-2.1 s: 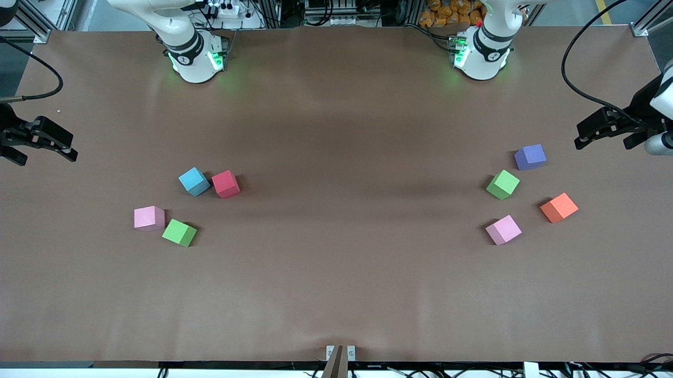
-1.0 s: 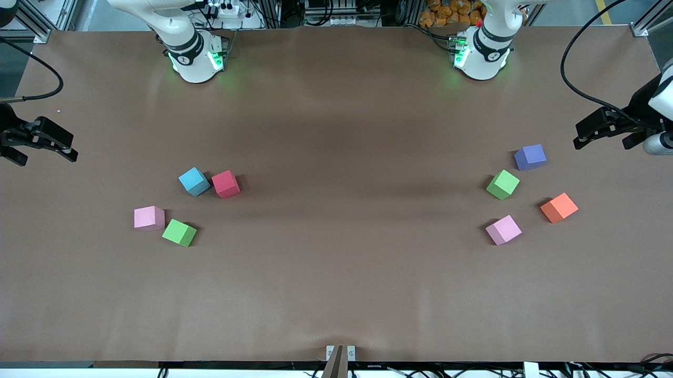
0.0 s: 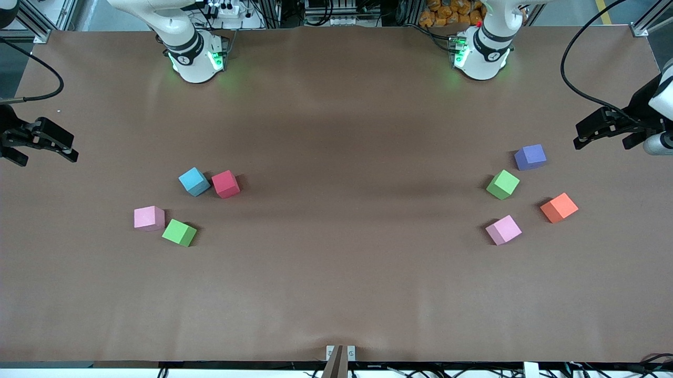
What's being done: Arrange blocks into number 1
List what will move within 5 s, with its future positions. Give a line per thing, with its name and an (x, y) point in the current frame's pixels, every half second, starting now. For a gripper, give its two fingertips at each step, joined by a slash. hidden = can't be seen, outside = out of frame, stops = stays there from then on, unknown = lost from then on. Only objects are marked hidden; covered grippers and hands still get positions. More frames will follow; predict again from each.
robot's left gripper: (577, 146)/(622, 145) (577, 147)/(622, 146) (579, 156)/(622, 153) (576, 201)/(614, 196) (595, 219)/(624, 207) (580, 219)/(601, 200) (564, 220)/(581, 200) (554, 220)/(572, 202) stops
robot's right gripper: (29, 162)/(75, 158) (29, 162)/(75, 158) (29, 162)/(75, 158) (29, 162)/(75, 159) (30, 162)/(76, 159) (38, 164)/(84, 160) (54, 180)/(97, 176) (90, 197)/(125, 199) (139, 213)/(166, 225) (148, 224)/(174, 235) (158, 227)/(183, 238)

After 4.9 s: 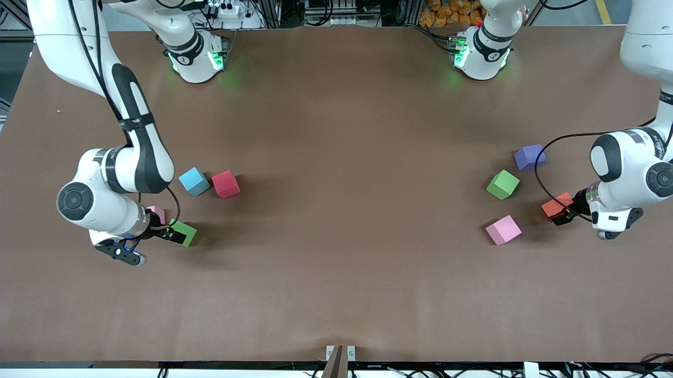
green cube: (180, 233) (180, 233) (180, 233) (180, 233) (179, 233) (178, 233) (177, 237) (181, 242) (209, 235) (246, 219) (289, 192)
robot's right gripper: (156, 228)/(181, 239) (163, 225)/(186, 236) (158, 224)/(184, 232) (162, 225)/(187, 232) (163, 225)/(187, 233) (170, 227)/(188, 233) (169, 230)/(185, 236) (171, 237)/(190, 241) (203, 229)/(223, 231) (236, 215)/(257, 217) (281, 184)/(301, 185)

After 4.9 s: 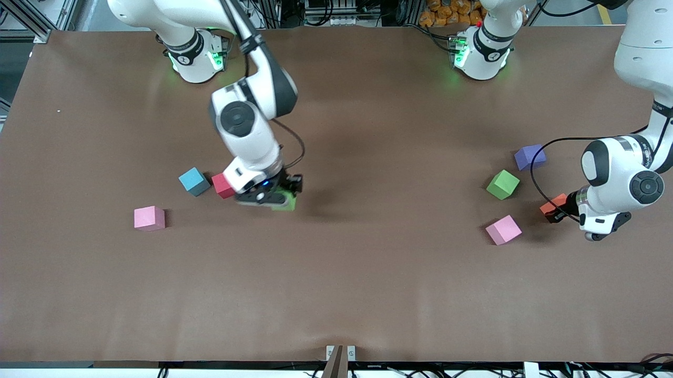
green cube: (283, 200) (304, 173) (325, 147) (326, 148) (328, 148) (329, 150) (331, 153) (331, 152) (331, 151) (331, 151) hidden
orange cube: (557, 207) (558, 207) (556, 208) (519, 204) (481, 200) (446, 196) (435, 193) (412, 191) (386, 190) (359, 188) (338, 187)
robot's left gripper: (549, 216)/(563, 205) (553, 218)/(567, 207) (547, 217)/(562, 207) (492, 215)/(509, 208) (452, 206)/(470, 200) (437, 200)/(455, 195) (425, 196)/(442, 190) (405, 188)/(422, 182) (377, 190)/(395, 185) (347, 188)/(365, 186) (328, 188)/(346, 188)
robot's right gripper: (273, 193)/(293, 194) (291, 165)/(310, 165) (317, 140)/(336, 141) (318, 141)/(336, 144) (319, 142)/(337, 145) (321, 143)/(339, 145) (320, 142)/(346, 144) (305, 141)/(333, 143) (282, 143)/(311, 146) (263, 153)/(293, 158) (208, 171)/(240, 173)

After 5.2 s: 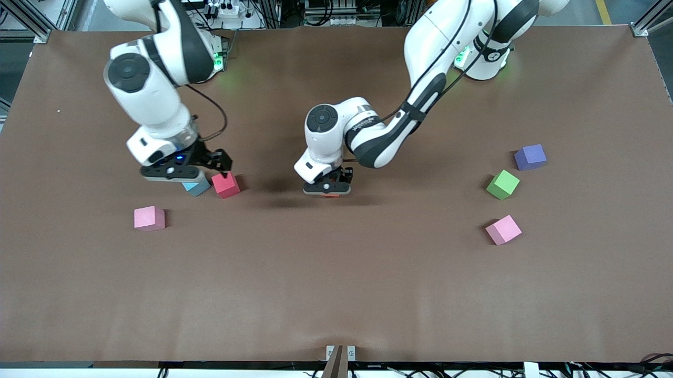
green cube: hidden (331, 151) (331, 151) (331, 148) (331, 144) hidden hidden (329, 124) hidden hidden hidden
orange cube: (331, 187) (326, 182) (327, 175) (328, 169) (329, 160) (328, 151) (328, 145) stops
robot's left gripper: (321, 186)/(338, 185) (317, 182)/(334, 182) (317, 174)/(333, 175) (319, 170)/(336, 171) (321, 160)/(337, 160) (318, 150)/(334, 151) (319, 145)/(335, 145) (314, 143)/(339, 140) (315, 138)/(343, 134) (364, 180)/(391, 169) (430, 222)/(455, 206)
robot's right gripper: (192, 174)/(225, 176) (148, 182)/(181, 181) (149, 187)/(181, 179) (159, 194)/(189, 183) (168, 191)/(196, 181) (171, 187)/(197, 176) (175, 187)/(201, 176) (177, 187)/(203, 177) (178, 189)/(203, 178) stops

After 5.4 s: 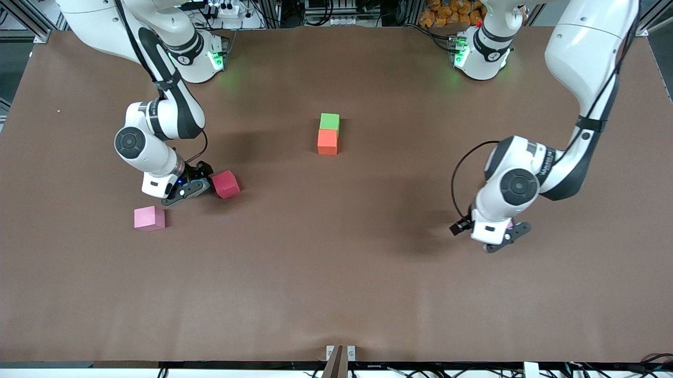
light blue cube: (195, 182) (195, 182) (193, 183) (184, 189) (234, 182) (284, 173) (317, 171) (324, 172) (326, 169) (326, 165) (327, 161)
pink cube: (504, 230) (504, 230) (504, 230) (504, 230) (503, 231) (503, 232) (498, 234) (472, 235) (453, 228) (447, 225) (444, 224)
robot's left gripper: (459, 230)/(483, 214) (505, 236)/(528, 220) (509, 239)/(531, 223) (500, 239)/(520, 223) (490, 237)/(511, 222) (491, 234)/(505, 225) (490, 237)/(505, 228) (458, 237)/(473, 228) (436, 229)/(451, 220) (432, 226)/(448, 217) (430, 225)/(445, 216)
robot's right gripper: (183, 191)/(208, 179) (186, 189)/(206, 178) (187, 189)/(202, 180) (174, 193)/(191, 185) (220, 185)/(239, 182) (272, 170)/(290, 172) (306, 169)/(324, 172) (315, 170)/(333, 172) (315, 169)/(333, 171) (316, 166)/(333, 168) (318, 161)/(335, 163)

